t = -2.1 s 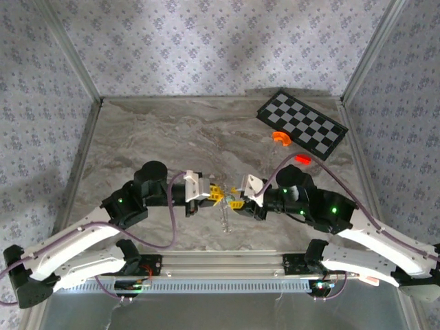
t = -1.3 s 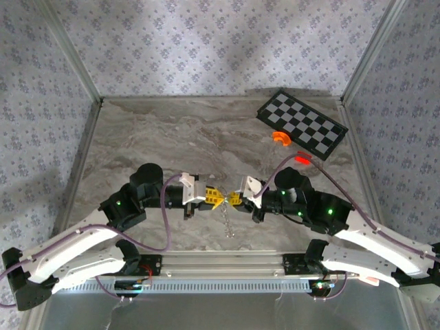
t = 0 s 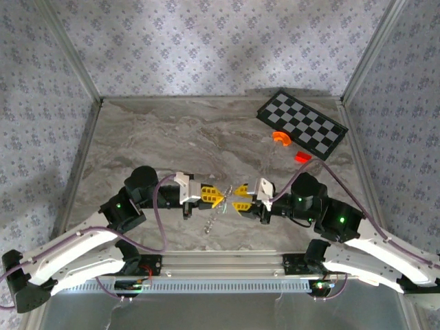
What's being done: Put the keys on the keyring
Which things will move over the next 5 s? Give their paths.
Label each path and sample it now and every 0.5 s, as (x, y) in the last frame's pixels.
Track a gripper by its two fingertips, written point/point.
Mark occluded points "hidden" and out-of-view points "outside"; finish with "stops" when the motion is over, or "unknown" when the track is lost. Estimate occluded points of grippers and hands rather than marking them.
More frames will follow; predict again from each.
key with green tag: (225, 207) (228, 208) (227, 206) (226, 205) (225, 206) (225, 207) (226, 206) (225, 203) (226, 202) (227, 199) (229, 196)
robot's right gripper: (232, 203)/(235, 194) (227, 200)/(229, 190) (225, 198)/(225, 197) (228, 197)/(228, 197) (225, 199)/(225, 199) (225, 200)/(225, 199) (230, 207)/(233, 195) (228, 208)/(230, 198) (224, 204)/(226, 196) (223, 204)/(225, 196) (225, 199)/(225, 198)

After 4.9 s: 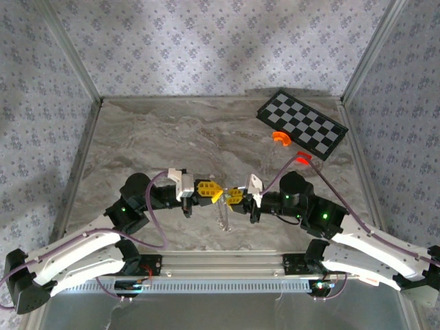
metal disc with keyrings: (223, 207) (225, 208) (226, 209) (225, 209) (223, 208) (222, 206) (219, 204) (223, 197) (232, 189) (229, 181) (226, 172)
robot's left gripper: (222, 189)/(222, 189) (221, 190)/(221, 190) (222, 193)/(222, 193) (221, 193)/(221, 193) (220, 193)/(220, 193) (219, 193)/(219, 193) (216, 189)/(216, 189) (214, 183)/(215, 186) (209, 182)/(214, 189) (203, 179)/(211, 192) (197, 177)/(212, 200)
robot's right gripper: (224, 199)/(224, 198) (228, 199)/(228, 198) (230, 195)/(230, 195) (227, 196)/(227, 196) (228, 195)/(228, 195) (229, 192)/(229, 192) (229, 188)/(229, 187) (232, 183)/(232, 183) (240, 176)/(240, 176) (243, 172)/(243, 172) (240, 163)/(240, 162)

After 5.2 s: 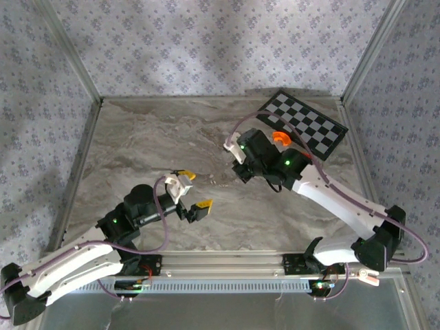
metal disc with keyrings: (224, 169) (220, 165) (217, 162) (217, 161) (217, 161) (218, 162) (220, 164) (219, 166) (220, 169) (221, 173) (221, 175)
robot's left gripper: (195, 176)/(211, 199) (192, 177)/(210, 196) (189, 177)/(207, 196) (186, 178)/(205, 197) stops
robot's right gripper: (238, 161)/(238, 161) (229, 155)/(229, 155) (221, 151)/(221, 151) (217, 148)/(217, 148) (220, 145)/(220, 145) (224, 155)/(224, 155) (229, 160)/(229, 160) (232, 172)/(232, 172) (234, 182)/(234, 182) (236, 191)/(236, 190) (236, 196)/(237, 196)

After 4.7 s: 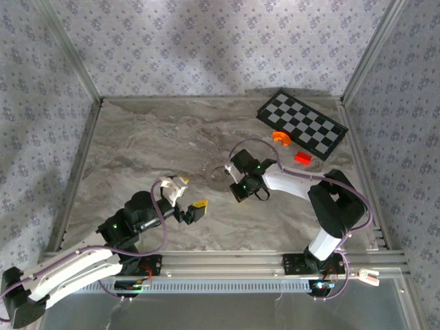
robot's left gripper: (188, 181)/(206, 199) (188, 181)/(206, 199) (188, 181)/(207, 200) (181, 181)/(201, 196) (171, 181)/(194, 194) (156, 176)/(182, 184) (137, 169)/(165, 171) (114, 171)/(142, 167) (113, 177)/(140, 174) (117, 176)/(142, 173) (120, 164)/(145, 161)
robot's right gripper: (236, 194)/(236, 194) (237, 196)/(237, 196) (237, 198)/(237, 198) (236, 197)/(241, 194) (236, 196)/(244, 191) (237, 193)/(254, 184) (266, 175)/(290, 173) (299, 169)/(324, 176) (304, 178)/(330, 184) (307, 175)/(332, 182) (305, 164)/(329, 171)

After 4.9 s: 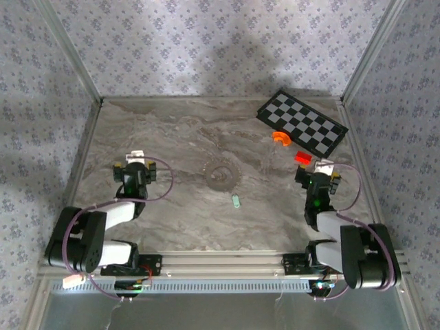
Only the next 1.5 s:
robot's right gripper: (306, 166)/(330, 173) (304, 161)/(329, 167) (302, 159)/(325, 164) (300, 154)/(324, 158)

